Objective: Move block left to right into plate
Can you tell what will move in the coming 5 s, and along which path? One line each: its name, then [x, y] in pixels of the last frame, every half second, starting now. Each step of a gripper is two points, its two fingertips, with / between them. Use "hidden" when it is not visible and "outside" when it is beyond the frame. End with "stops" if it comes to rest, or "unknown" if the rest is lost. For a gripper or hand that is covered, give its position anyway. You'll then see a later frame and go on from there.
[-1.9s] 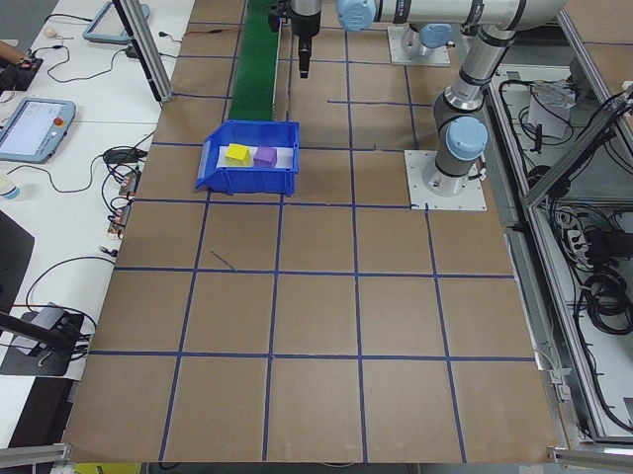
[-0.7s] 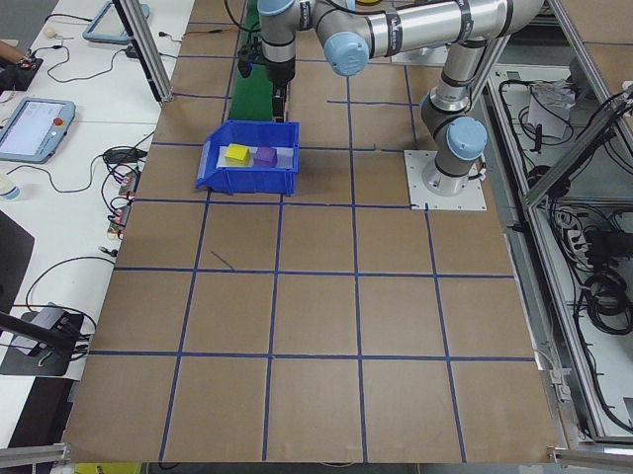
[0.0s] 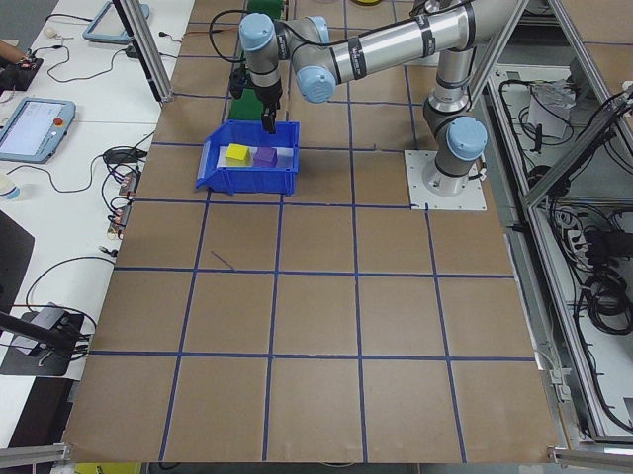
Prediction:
purple block: [265, 157] [265, 157] [265, 157] [265, 157] [265, 157] [265, 156] [262, 128] [259, 100] [255, 93] [248, 100] [246, 99]
right gripper: [271, 134]/[267, 129] [273, 147]/[269, 139] [274, 159]/[271, 149] [272, 165]/[270, 153] [268, 166]/[267, 154] [263, 164]/[264, 154] [261, 137]/[263, 126] [260, 109]/[262, 99] [255, 102]/[258, 91] [249, 108]/[251, 98] [250, 106]/[253, 95]

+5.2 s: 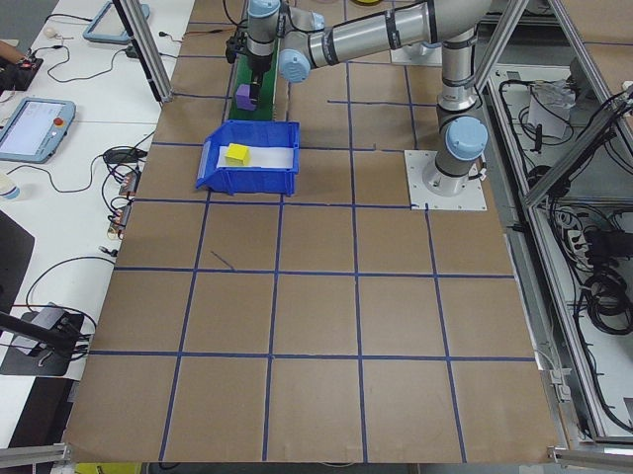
purple block: [246, 97] hidden hidden hidden [251, 71] [252, 68] [252, 63] [253, 57] hidden hidden hidden
yellow block: [237, 155] [237, 155] [237, 155] [237, 155] [237, 155] [238, 146] [240, 130] [258, 90] [259, 86] [257, 89] [256, 90]
right gripper: [252, 104]/[255, 92] [244, 124]/[247, 113] [235, 144]/[239, 134] [228, 159]/[233, 150] [227, 161]/[231, 152] [228, 150]/[231, 141] [229, 129]/[232, 122] [248, 88]/[251, 81] [248, 84]/[251, 78] [247, 87]/[251, 80] [248, 89]/[251, 81]

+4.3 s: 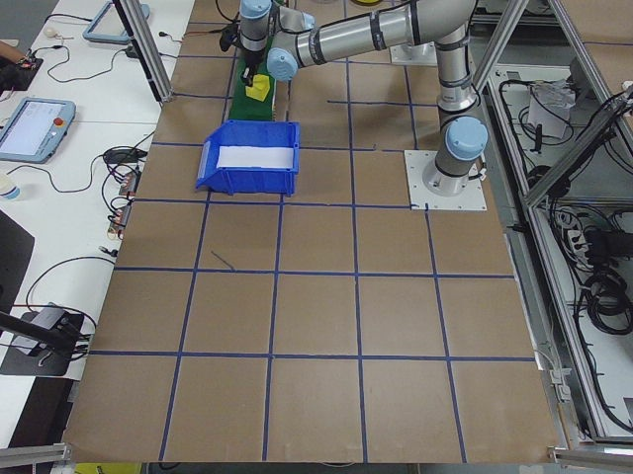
purple block: hidden hidden hidden hidden [257, 28] [258, 23] [258, 19] [258, 15] [258, 11] [258, 8] hidden
yellow block: [258, 88] [257, 89] [255, 91] [255, 88] [255, 82] [256, 76] [256, 70] [257, 65] [258, 59] [258, 54] [259, 48]
right gripper: [247, 86]/[250, 79] [248, 88]/[251, 80] [248, 91]/[252, 81] [265, 88]/[267, 79] [296, 80]/[296, 73] [310, 81]/[309, 74] [318, 83]/[316, 76] [318, 84]/[316, 77] [317, 84]/[315, 78] [316, 84]/[314, 78] [311, 77]/[311, 72]

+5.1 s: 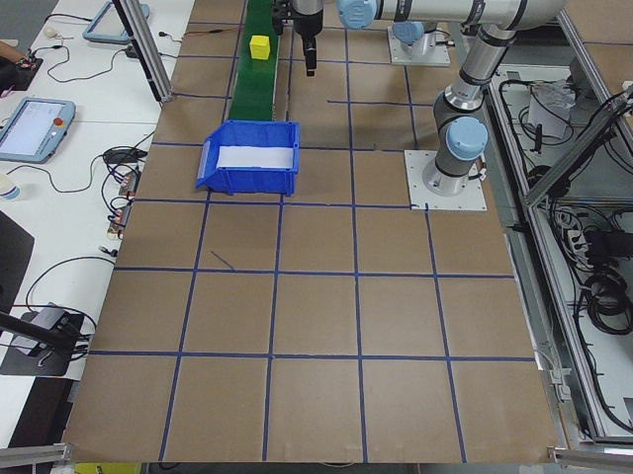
yellow block: [259, 47] [260, 43] [261, 38] [261, 33] [262, 28] [263, 24] [264, 19] [264, 15] [264, 11] [265, 6] hidden
right gripper: [311, 76]/[311, 71] [306, 76]/[306, 71] [301, 77]/[301, 72] stops

